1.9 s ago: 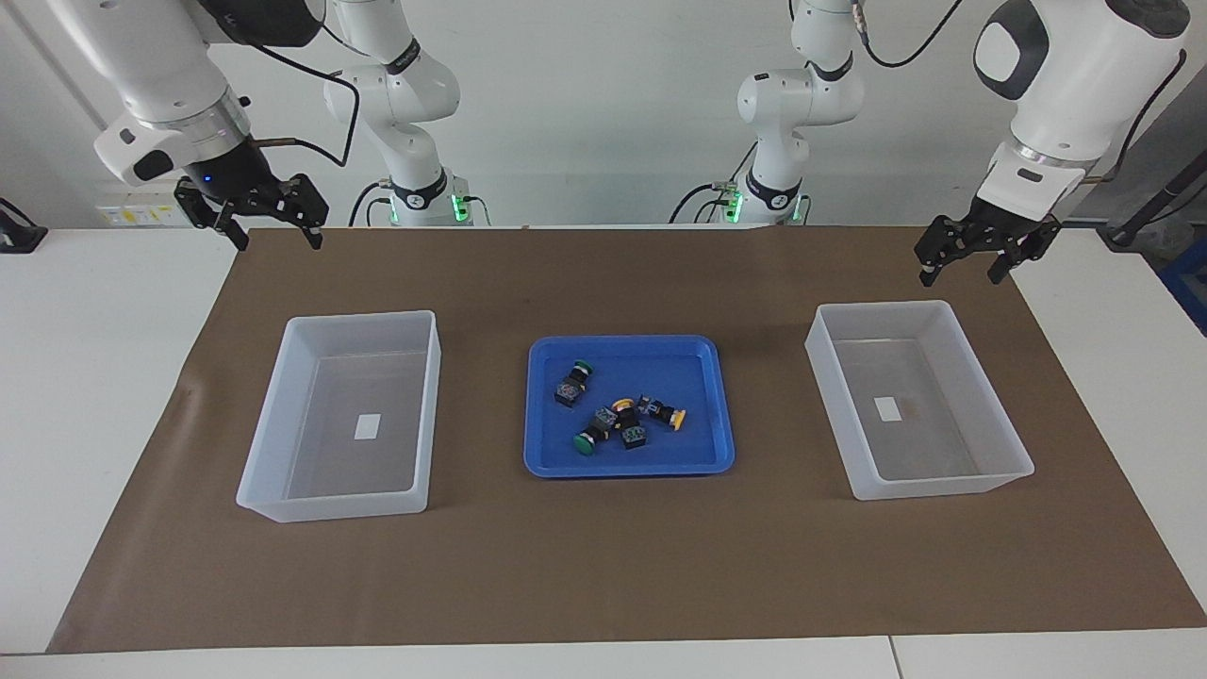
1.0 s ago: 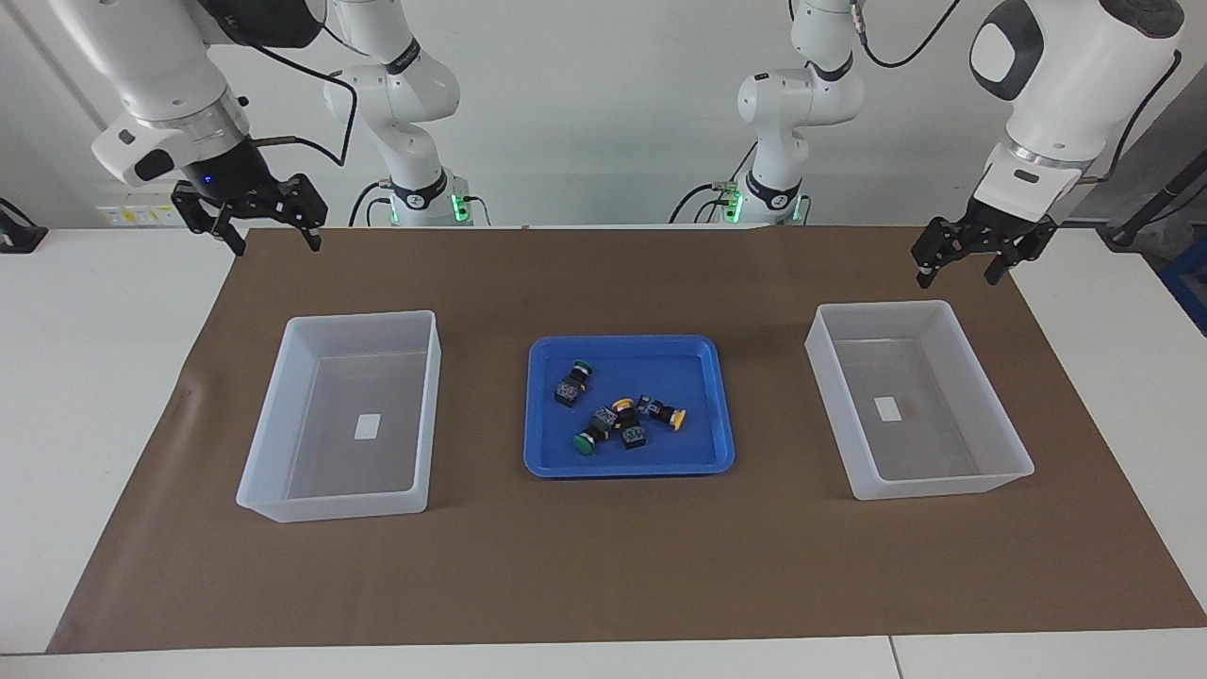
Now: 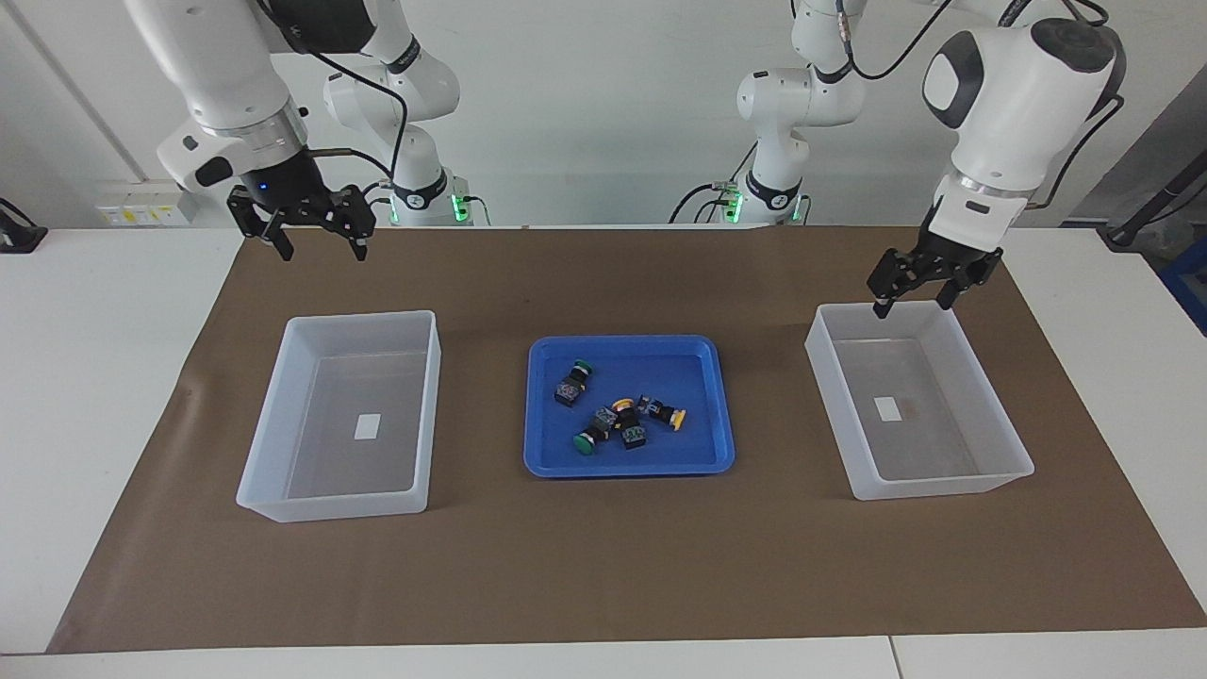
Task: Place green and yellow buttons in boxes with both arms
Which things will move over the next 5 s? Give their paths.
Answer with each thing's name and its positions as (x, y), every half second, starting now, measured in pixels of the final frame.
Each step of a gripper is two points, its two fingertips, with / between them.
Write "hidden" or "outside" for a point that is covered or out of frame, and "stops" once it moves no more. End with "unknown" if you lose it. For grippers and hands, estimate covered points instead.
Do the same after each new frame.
green button: (571, 383) (571, 383) (571, 383) (571, 383) (571, 383) (571, 383) (570, 383) (570, 383) (560, 377) (400, 399) (354, 426)
yellow button: (662, 413) (662, 413) (662, 413) (662, 413) (667, 413) (707, 404) (818, 395) (909, 396) (923, 396) (900, 429) (915, 456)
robot's left gripper: (805, 361)/(857, 345) (727, 406)/(766, 379) (671, 425)/(704, 393) (641, 425)/(665, 401) (648, 420)/(659, 409) (697, 415)/(710, 404) (808, 396)/(824, 389) (900, 395)/(920, 394) (904, 393)/(924, 394) (885, 422)/(904, 424) (905, 452)/(930, 454)
robot's right gripper: (352, 288)/(416, 291) (444, 348)/(502, 354) (500, 376)/(552, 384) (526, 375)/(575, 382) (532, 374)/(579, 385) (554, 376)/(598, 389) (553, 378)/(595, 391) (565, 385)/(585, 391) (527, 372)/(550, 379) (395, 397)/(420, 400) (350, 425)/(376, 425)

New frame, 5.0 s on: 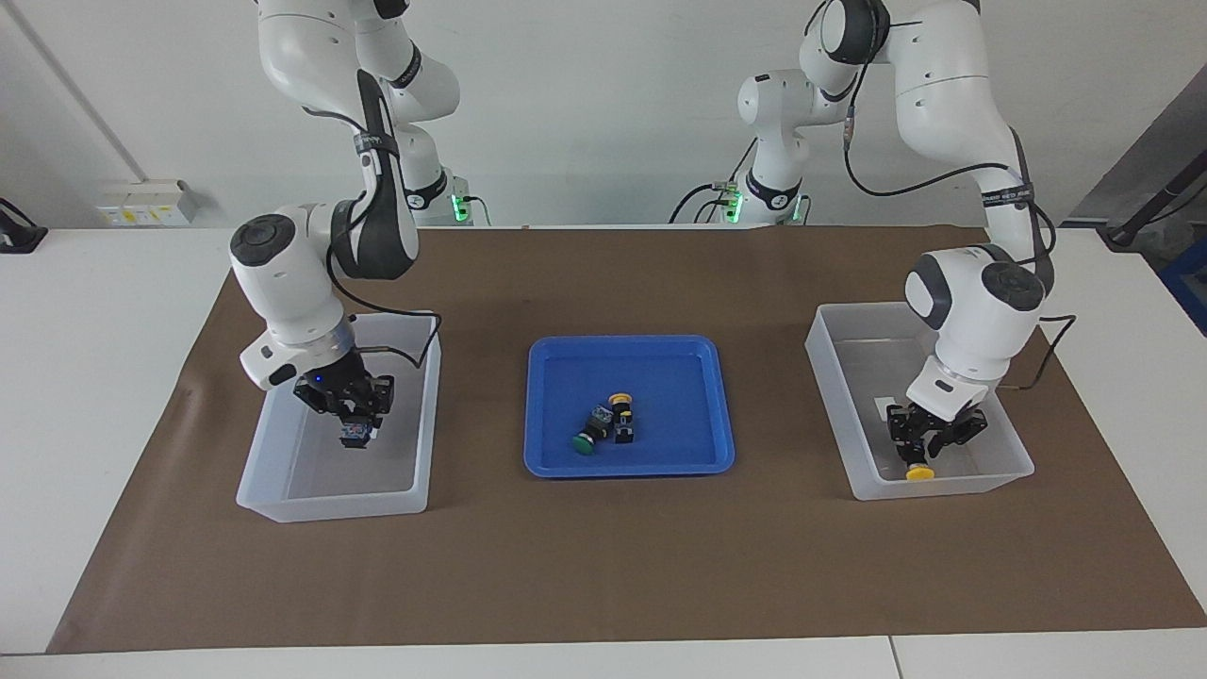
yellow button: (622, 417) (622, 417) (622, 417) (622, 417) (623, 417) (630, 420) (646, 426) (698, 422) (829, 407) (919, 413) (964, 426)
robot's left gripper: (904, 452)/(928, 453) (916, 412)/(979, 414) (772, 403)/(832, 409) (642, 401)/(696, 409) (614, 423)/(664, 432) (607, 422)/(650, 430) (628, 434)/(648, 437) (737, 415)/(760, 416) (877, 410)/(902, 411) (959, 421)/(982, 418) (948, 441)/(970, 439)
robot's right gripper: (350, 423)/(376, 424) (332, 436)/(358, 435) (333, 437)/(358, 436) (325, 436)/(371, 433) (323, 411)/(381, 406) (369, 375)/(429, 371) (380, 371)/(439, 367) (436, 374)/(494, 373) (542, 388)/(596, 387) (570, 415)/(622, 414) (584, 426)/(617, 426)

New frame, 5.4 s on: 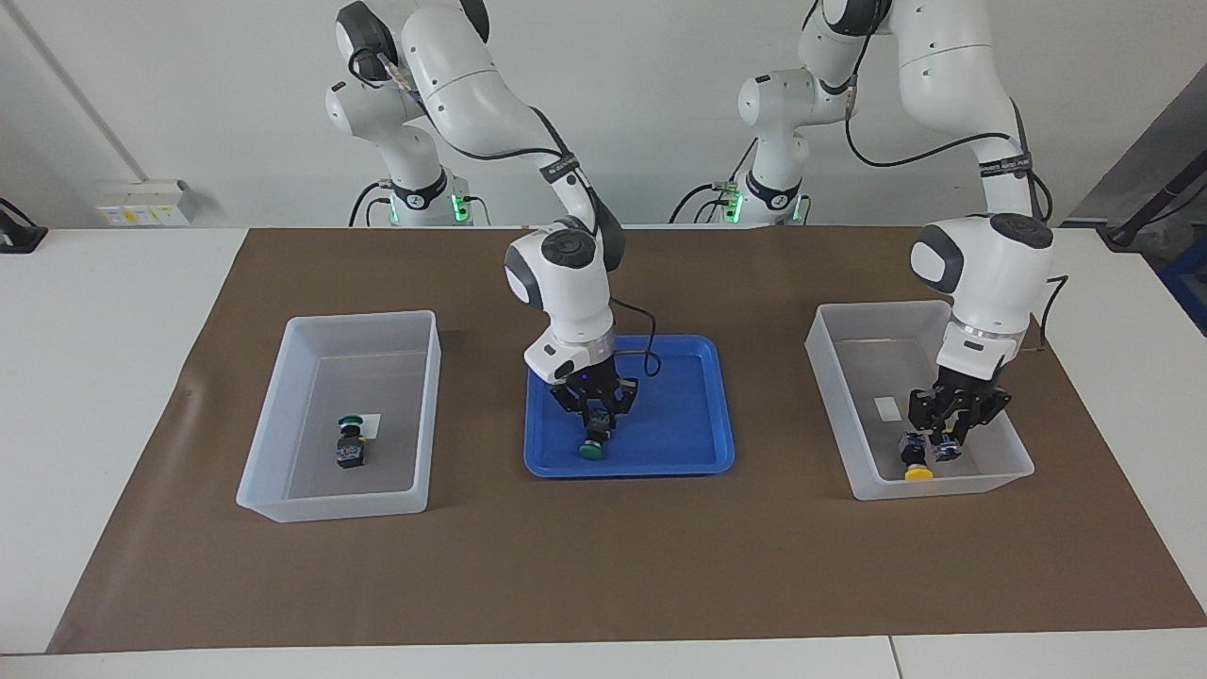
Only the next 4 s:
green button: (594, 434) (592, 434) (412, 415) (364, 411) (376, 408) stops
robot's left gripper: (934, 445)/(955, 443) (920, 442)/(960, 439) (901, 416)/(958, 415) (880, 327)/(941, 330) (941, 280)/(1008, 281) (930, 273)/(993, 275) stops
robot's right gripper: (587, 425)/(610, 426) (496, 412)/(522, 415) (367, 400)/(394, 400) (362, 388)/(387, 384) (358, 396)/(394, 390) (310, 380)/(371, 380) (246, 284)/(315, 287) (235, 231)/(304, 235) (239, 235)/(310, 236)

